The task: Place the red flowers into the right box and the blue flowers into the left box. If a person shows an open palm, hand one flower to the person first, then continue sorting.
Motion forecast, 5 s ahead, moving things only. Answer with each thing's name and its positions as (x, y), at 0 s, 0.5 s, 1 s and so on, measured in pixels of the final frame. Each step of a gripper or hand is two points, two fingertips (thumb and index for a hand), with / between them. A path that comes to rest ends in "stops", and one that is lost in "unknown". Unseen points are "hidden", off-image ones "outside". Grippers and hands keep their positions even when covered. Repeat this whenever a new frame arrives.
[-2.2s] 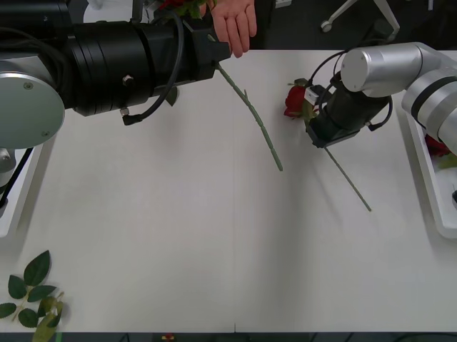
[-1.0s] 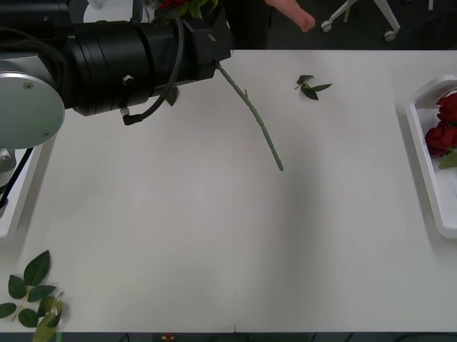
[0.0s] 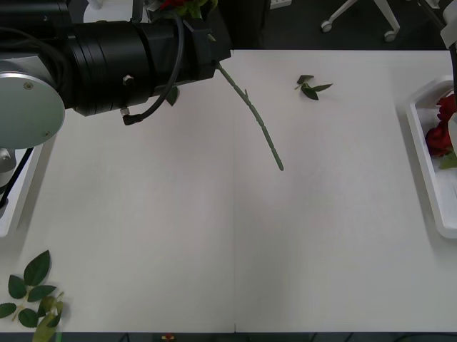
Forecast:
robot's right gripper: outside outside outside outside (335, 68)/(345, 82) (343, 132)/(347, 132) (317, 143)/(327, 135) (270, 168)/(286, 157) (244, 162)/(257, 156) (240, 161)/(241, 161) (240, 161)/(241, 160)

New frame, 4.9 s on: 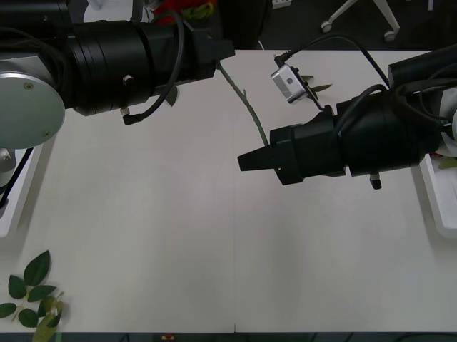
red rose with bent stem: (222, 73) (241, 93) (261, 113) (370, 111) (446, 61) hidden hidden hidden hidden hidden hidden
robot's left gripper: (229, 46)/(220, 49) (245, 40)/(207, 54) (241, 57)/(203, 69) (177, 106)/(159, 75) (103, 139)/(111, 91) (96, 133)/(111, 103) stops
robot's right gripper: (240, 161)/(241, 160) (240, 160)/(241, 159) (290, 184)/(291, 183) (411, 172)/(413, 171) outside outside outside outside outside (418, 122)/(447, 93) (386, 143)/(397, 100)

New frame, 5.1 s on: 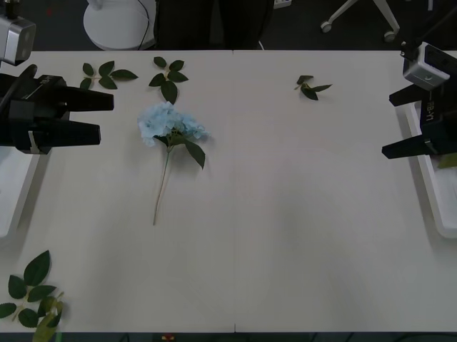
robot's left gripper: (97, 133)/(110, 104) (111, 150)/(106, 132) (148, 165)/(126, 157) (173, 172)/(144, 162) (174, 180)/(146, 165) (176, 181)/(154, 169) (163, 176)/(163, 176) (162, 175)/(162, 175) (174, 178)/(153, 166) (177, 178)/(150, 159) (173, 172)/(163, 165)
robot's right gripper: (386, 148)/(392, 102) (375, 148)/(370, 95) (368, 150)/(363, 97) (366, 151)/(361, 98) (363, 148)/(359, 94) (363, 147)/(359, 93) (362, 144)/(358, 91) (360, 142)/(356, 88) (362, 149)/(356, 95) (346, 146)/(364, 117) (313, 143)/(347, 132)

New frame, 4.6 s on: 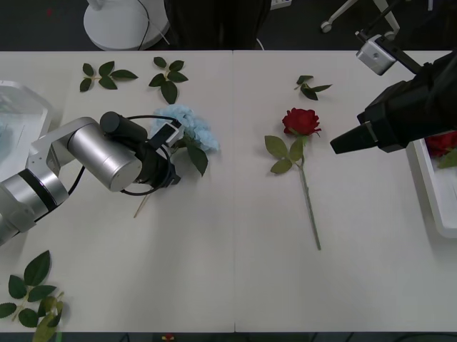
blue hydrangea: (176, 153) (176, 153) (174, 153) (69, 104) (2, 89) hidden hidden hidden hidden hidden hidden
leafy red rose: (300, 168) (300, 168) (300, 168) (300, 168) (300, 168) (300, 168) (301, 167) (307, 160) (315, 144) (425, 93) hidden
leafy red rose: hidden hidden hidden hidden hidden hidden (212, 107) (181, 119) stops
human hand: outside outside outside outside (147, 2)/(147, 9) (156, 2)/(156, 14) (163, 1)/(165, 11) (151, 1)/(155, 7) (149, 1)/(153, 6) (146, 1)/(150, 6) (144, 1)/(146, 8)
robot's left gripper: (177, 178)/(151, 158) (170, 171)/(165, 167) (166, 168)/(165, 168) (44, 117)/(43, 117) outside outside outside outside outside outside (72, 136)/(37, 125)
robot's right gripper: (337, 144)/(360, 120) (311, 147)/(346, 137) (296, 153)/(334, 150) (285, 161)/(322, 159) (281, 167)/(317, 166) (278, 170)/(313, 170) (289, 163)/(309, 164) (294, 164)/(295, 164) (307, 139)/(308, 139) (429, 103)/(430, 104) outside

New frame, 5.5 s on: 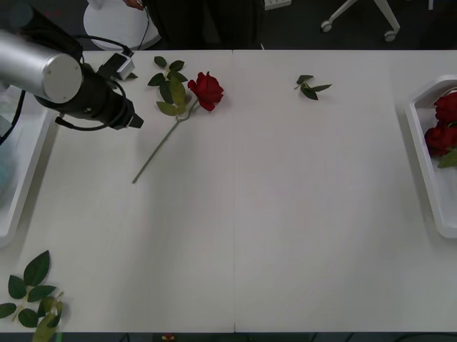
leafy red rose: (181, 119) (181, 119) (181, 119) (181, 119) (181, 119) (183, 121) (184, 122) (175, 109) (204, 90) (242, 68) (280, 47)
human hand: (141, 2)/(143, 10) (124, 1)/(127, 6) (135, 1)/(137, 12) (138, 1)/(141, 12) (136, 1)/(140, 12) (136, 1)/(140, 13) (138, 1)/(141, 13) stops
robot's left gripper: (140, 122)/(108, 105) (173, 138)/(146, 116) (179, 154)/(151, 139) (179, 155)/(152, 139) (166, 146)/(162, 144) (165, 146)/(164, 145) (157, 152)/(156, 152) (150, 154)/(149, 153) (187, 126)/(186, 125) (233, 75)/(232, 75) (295, 80)/(294, 80)
robot's right gripper: outside outside outside outside outside (403, 131)/(407, 90) (386, 147)/(383, 100) (374, 143)/(370, 95) (374, 142)/(371, 95) (378, 141)/(375, 99) (380, 134)/(378, 96)

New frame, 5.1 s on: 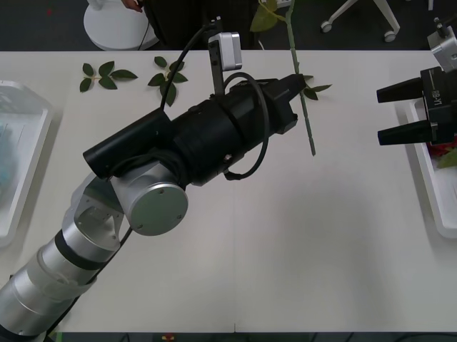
human hand: (140, 2)/(141, 11) (144, 5)/(162, 23) (142, 10)/(178, 46) (141, 10)/(182, 55) (142, 8)/(183, 53) (141, 9)/(183, 53) (140, 9)/(182, 53) (146, 9)/(187, 52) (157, 8)/(197, 50) (184, 6)/(220, 43) (201, 5)/(233, 38)
robot's left gripper: (301, 77)/(300, 77) (306, 76)/(305, 76) (306, 76)/(305, 76) (306, 76)/(305, 76) (306, 76)/(305, 76) (306, 76)/(305, 76) (311, 75)/(299, 76) (325, 74)/(286, 80) (307, 95)/(268, 94) (232, 70)/(196, 77) (139, 126)/(135, 106)
robot's right gripper: (379, 133)/(378, 97) (349, 147)/(352, 112) (313, 145)/(323, 114) (290, 156)/(303, 126) (288, 154)/(300, 128) (292, 137)/(293, 135) (292, 135)/(293, 134) (292, 134)/(293, 132) (307, 118)/(308, 117) (329, 48)/(331, 47) outside

